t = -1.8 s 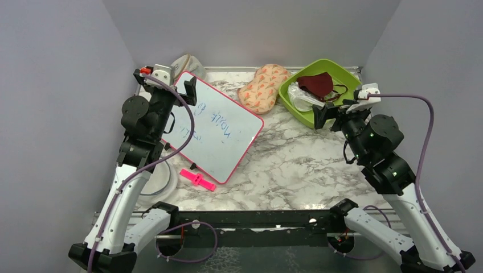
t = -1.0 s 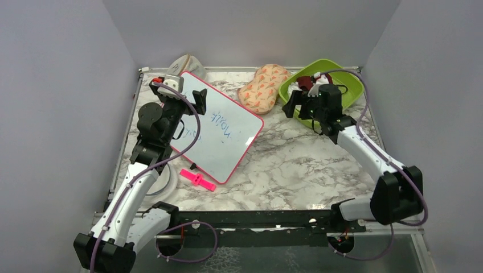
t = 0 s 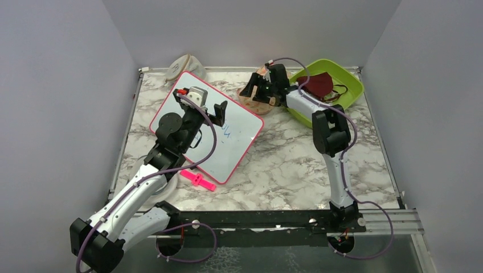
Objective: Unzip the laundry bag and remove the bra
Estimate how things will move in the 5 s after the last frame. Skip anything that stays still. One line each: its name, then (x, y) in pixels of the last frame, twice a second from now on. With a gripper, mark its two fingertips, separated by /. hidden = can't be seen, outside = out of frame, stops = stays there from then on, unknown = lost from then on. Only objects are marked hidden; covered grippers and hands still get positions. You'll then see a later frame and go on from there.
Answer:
peach patterned laundry bag: (261, 90) (262, 107) (269, 120) (277, 131) (286, 142) (289, 147) (292, 151) (298, 163) (300, 167) (294, 164) (282, 161)
robot's left gripper: (200, 90)/(226, 100) (200, 90)/(226, 100) (200, 90)/(226, 100) (200, 91)/(226, 101) (201, 91)/(227, 101) (201, 91)/(227, 101) (202, 92)/(228, 102) (205, 93)/(230, 103) (205, 93)/(231, 103) (209, 94)/(233, 105) (219, 98)/(242, 110)
robot's right gripper: (240, 95)/(252, 100) (254, 125)/(266, 127) (301, 140)/(319, 146) (266, 136)/(281, 135) (274, 158)/(292, 160) (279, 133)/(296, 136) (273, 159)/(290, 161) (279, 142)/(297, 144) (288, 142)/(308, 148) (283, 142)/(304, 142) (266, 143)/(285, 138)

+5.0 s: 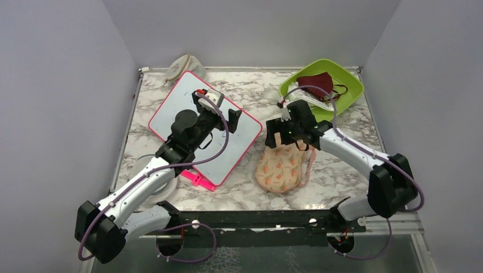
peach patterned laundry bag: (282, 161) (287, 159) (281, 147) (283, 145) (287, 145) (291, 145) (292, 145) (292, 144) (290, 140) (286, 135) (280, 134)
robot's left gripper: (218, 98)/(242, 110) (226, 101)/(248, 116) (239, 107)/(258, 124) (257, 125)/(270, 148) (262, 132)/(273, 156) (276, 150)/(277, 171) (288, 159)/(283, 173) (292, 165)/(289, 171) (291, 157)/(291, 159) (295, 139)/(296, 141) (291, 141)/(292, 142)
robot's right gripper: (266, 143)/(284, 138) (278, 161)/(297, 164) (279, 140)/(298, 141) (274, 150)/(288, 149) (278, 161)/(294, 166) (303, 123)/(323, 127) (318, 129)/(339, 130) (317, 132)/(339, 133) (314, 134)/(336, 133) (313, 133)/(331, 129) (310, 142)/(318, 142)

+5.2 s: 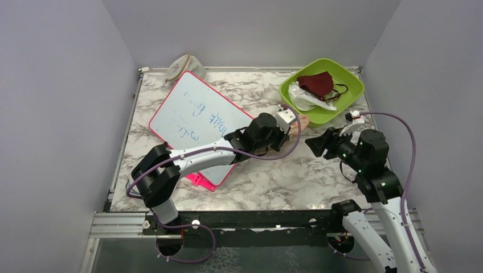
peach patterned laundry bag: (278, 133) (277, 135) (277, 137) (277, 138) (277, 138) (277, 138) (277, 138) (277, 139) (276, 140) (275, 141) (272, 143)
robot's right gripper: (306, 139)/(316, 138) (292, 153)/(299, 139) (288, 151)/(291, 139) (292, 144)/(295, 134) (294, 142)/(297, 134) (295, 141)/(298, 134) (296, 141)/(299, 135) (300, 139)/(302, 135) (297, 142)/(300, 136) stops

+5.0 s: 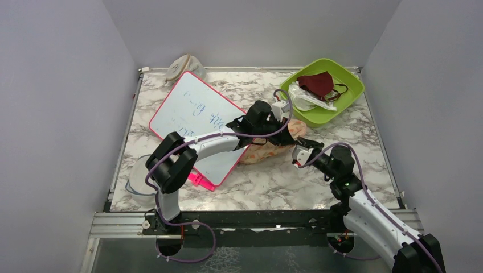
peach patterned laundry bag: (272, 143) (273, 143) (274, 143) (276, 143) (274, 143) (274, 143) (274, 143) (274, 143) (274, 143) (269, 153) (267, 160)
robot's left gripper: (294, 141)/(295, 142) (294, 141)/(295, 142) (295, 141)/(296, 141) (295, 139)/(296, 140) (295, 141)/(295, 141) (295, 141)/(295, 142) (294, 141)/(295, 142) (294, 141)/(295, 142) (295, 140)/(296, 141) (293, 146)/(294, 147) (295, 154)/(296, 158)
robot's right gripper: (296, 141)/(297, 137) (298, 139)/(298, 138) (299, 139)/(300, 138) (302, 139)/(303, 138) (302, 140)/(305, 137) (300, 140)/(302, 138) (298, 142)/(299, 141) (298, 141)/(299, 140) (303, 138)/(303, 138) (307, 134)/(308, 134) (303, 135)/(304, 135)

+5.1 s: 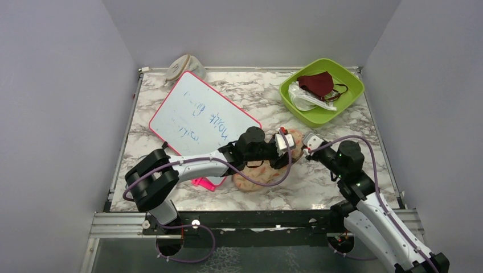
peach patterned laundry bag: (267, 161) (276, 167) (275, 164) (273, 164) (269, 162) (259, 163) (253, 162) stops
robot's left gripper: (293, 150)/(296, 159) (290, 142)/(300, 157) (304, 157)/(319, 174) (310, 155)/(322, 165) (302, 166)/(303, 167) (287, 156)/(287, 157) (277, 157)/(278, 158) stops
robot's right gripper: (303, 136)/(304, 136) (305, 138)/(305, 138) (312, 117)/(337, 115) (331, 104)/(360, 108) (319, 116)/(346, 115) (312, 129)/(338, 118) (298, 164)/(306, 143) (286, 167)/(288, 154) (283, 159)/(285, 150) (283, 157)/(284, 151) (284, 155)/(284, 154)

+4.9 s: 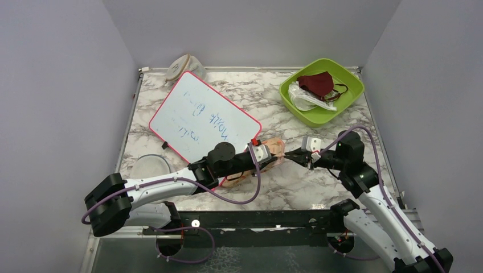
peach patterned laundry bag: (253, 162) (252, 163) (251, 164) (251, 164) (254, 164) (261, 162) (264, 164) (261, 168) (262, 168) stops
robot's left gripper: (277, 156)/(278, 158) (277, 156)/(278, 158) (279, 159)/(280, 160) (279, 159)/(280, 161) (284, 158)/(284, 159) (294, 152)/(294, 154) (286, 157)/(292, 171) (289, 147)/(300, 156) (291, 153)/(293, 154) (291, 156)/(291, 157) (294, 155)/(295, 156)
robot's right gripper: (284, 155)/(284, 154) (284, 154)/(284, 153) (283, 152)/(283, 151) (279, 149)/(280, 148) (283, 145)/(283, 145) (292, 141)/(293, 141) (292, 146)/(292, 145) (293, 147)/(294, 147) (295, 147)/(295, 146) (295, 146)/(295, 145) (286, 137)/(287, 137)

